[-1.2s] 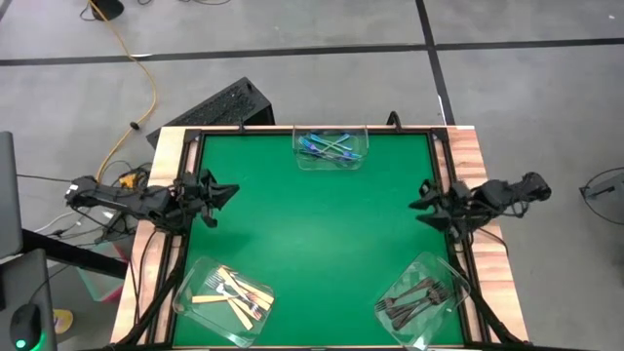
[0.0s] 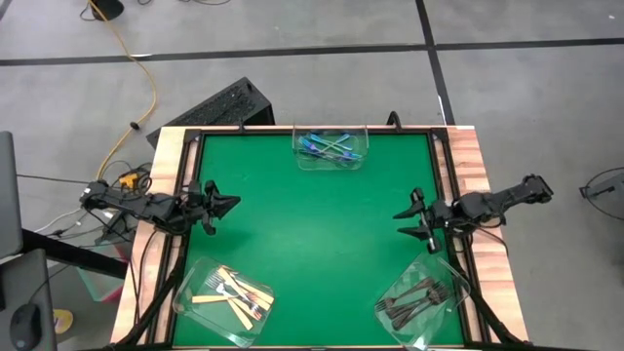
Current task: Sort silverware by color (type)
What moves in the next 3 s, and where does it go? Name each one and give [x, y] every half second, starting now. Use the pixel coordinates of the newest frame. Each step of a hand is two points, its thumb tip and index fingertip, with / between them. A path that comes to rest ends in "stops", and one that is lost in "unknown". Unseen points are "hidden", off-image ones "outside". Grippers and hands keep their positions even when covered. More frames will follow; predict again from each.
human hand: outside outside outside [10, 335]/[31, 305] [5, 344]/[29, 309] [3, 347]/[19, 312] [3, 349]/[15, 314]

